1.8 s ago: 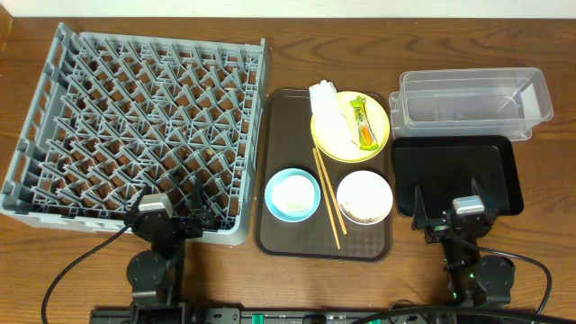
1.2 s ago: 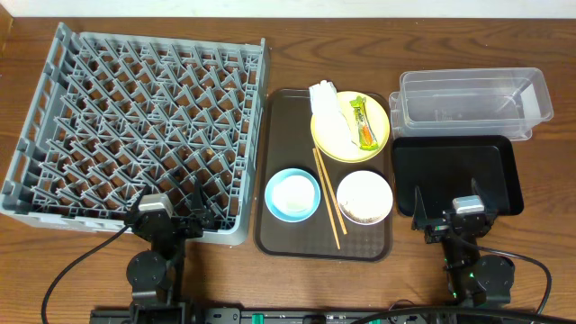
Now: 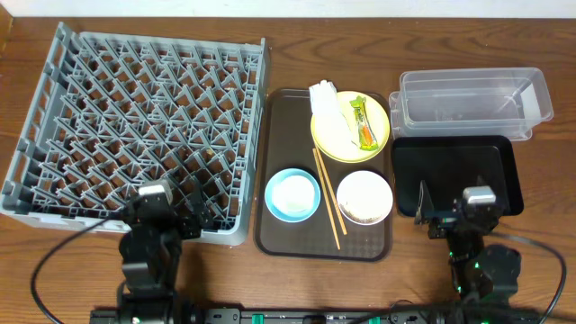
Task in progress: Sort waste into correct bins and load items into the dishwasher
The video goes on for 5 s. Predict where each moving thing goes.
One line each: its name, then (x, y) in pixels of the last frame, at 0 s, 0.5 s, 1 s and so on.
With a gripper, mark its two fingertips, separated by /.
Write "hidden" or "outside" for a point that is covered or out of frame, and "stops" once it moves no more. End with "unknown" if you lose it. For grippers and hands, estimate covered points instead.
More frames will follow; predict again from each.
white paper napkin: (330, 117) (330, 117) (330, 117) (330, 117) (329, 116) (436, 81) (460, 96) (460, 103) stops
green and orange snack wrapper: (364, 123) (364, 123) (364, 123) (364, 123) (363, 124) (363, 124) (363, 124) (386, 118) (414, 110) (449, 116) (460, 127)
robot's right gripper: (424, 181)/(475, 178) (424, 135)/(475, 132) (381, 130)/(422, 119) (328, 128)/(356, 117) (337, 136)/(339, 135) (432, 80)/(432, 80) (381, 67)/(406, 72) (348, 125)/(371, 121) (367, 112)/(367, 112) (450, 72)/(461, 86) (368, 131)/(393, 128)

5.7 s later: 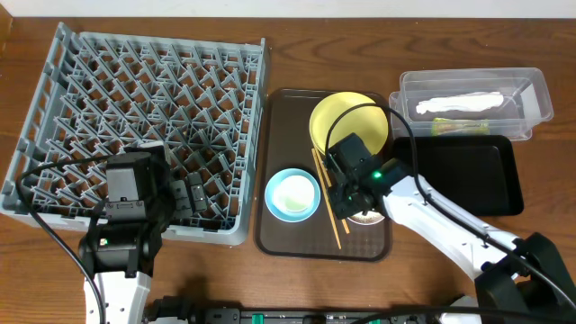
pale pink bowl: (364, 197) hidden hidden hidden hidden (419, 164) (441, 160) (469, 156) (443, 152) (411, 143) (367, 145)
rice and food scraps: (364, 198) hidden hidden hidden hidden (431, 178) (441, 179) (455, 180) stops
robot's right gripper: (334, 203)/(348, 197) (340, 210)/(344, 208) (345, 203)/(345, 203) (373, 155)/(373, 155) (415, 148)/(415, 148) (420, 148)/(420, 148) (449, 147)/(449, 147) (484, 142)/(484, 142) (456, 138)/(456, 138) (417, 130)/(417, 130) (353, 142)/(353, 142)

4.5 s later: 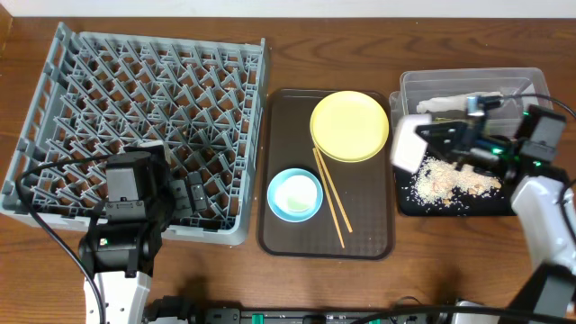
pale pink bowl: (411, 143) (367, 145) (346, 126) (340, 124) stops
white cup: (296, 193) (296, 193) (296, 193) (296, 193) (298, 193) (305, 184) (310, 143) (306, 110) (274, 133) (266, 139) (268, 135)
robot's left gripper: (152, 187)/(200, 180) (152, 187)/(200, 180) (152, 186)/(199, 178) (152, 186)/(199, 178) (152, 185)/(199, 178) (152, 186)/(199, 178) (173, 169)/(218, 166) (236, 119)/(262, 146) (260, 121)/(276, 161) (265, 124)/(278, 164) (267, 129)/(276, 160)
robot's right gripper: (417, 130)/(417, 130) (353, 142)/(353, 142) (327, 129)/(327, 129) (319, 146)/(325, 141) (306, 170)/(315, 163) (311, 185)/(311, 185) (336, 114)/(336, 114) (319, 97)/(319, 97) (278, 127)/(278, 127) stops

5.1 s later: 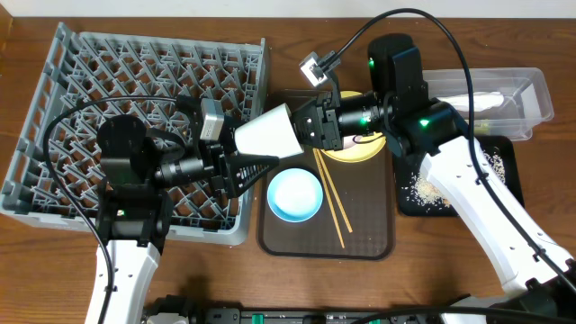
white cup: (268, 134) (265, 137) (270, 135) (280, 138) (281, 139) (282, 137) (249, 119) (208, 124) (173, 158) (168, 176) (169, 176)
robot's left gripper: (267, 129)/(276, 159) (267, 127)/(277, 161) (265, 121)/(276, 157) (271, 118)/(279, 158) (272, 122)/(278, 157) (273, 124)/(278, 153) (241, 113)/(253, 133) (191, 124)/(213, 123) (143, 171)/(171, 157) (150, 187)/(178, 172) (144, 164)/(185, 144)
robot's right gripper: (275, 130)/(277, 128) (276, 129)/(276, 129) (281, 127)/(281, 127) (286, 132)/(286, 132) (287, 133)/(287, 133) (287, 133)/(286, 132) (313, 114)/(312, 108) (337, 125)/(349, 123) (354, 134)/(371, 130) (356, 134)/(374, 131) (356, 135)/(394, 129)

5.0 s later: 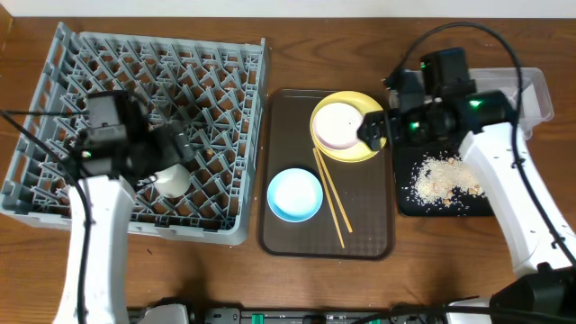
light blue bowl: (295, 195) (295, 195) (293, 192) (290, 189) hidden (200, 86) (193, 62) (193, 57) (193, 72) (184, 85) (180, 92)
robot's left gripper: (147, 160)/(189, 141) (262, 155)/(305, 165) (299, 189)/(331, 202) (311, 200)/(319, 203) (320, 171)/(322, 172) (236, 101)/(237, 101) (208, 56)/(209, 56) (209, 47)/(210, 47) (205, 61)/(206, 60) (173, 90)/(182, 75) (148, 98)/(155, 79)
robot's right gripper: (360, 134)/(399, 129) (394, 130)/(435, 137) (394, 132)/(435, 139) stops

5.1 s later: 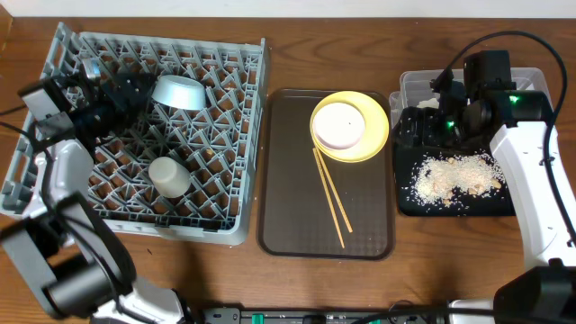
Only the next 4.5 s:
pale pink bowl: (338, 126) (338, 126) (338, 126) (338, 126) (335, 122) (284, 101) (231, 100) (211, 128) (198, 149) (198, 151)
robot's left gripper: (147, 93)/(155, 75) (219, 105)/(252, 98) (319, 99)/(359, 114) (344, 137)/(369, 151) (353, 141)/(355, 142) (315, 88)/(317, 89) (239, 85)/(240, 84) (216, 101)/(216, 100) (166, 131)/(178, 110) (160, 110)/(185, 92)
robot's right gripper: (394, 134)/(435, 142) (423, 137)/(468, 152) (443, 142)/(488, 161) stops

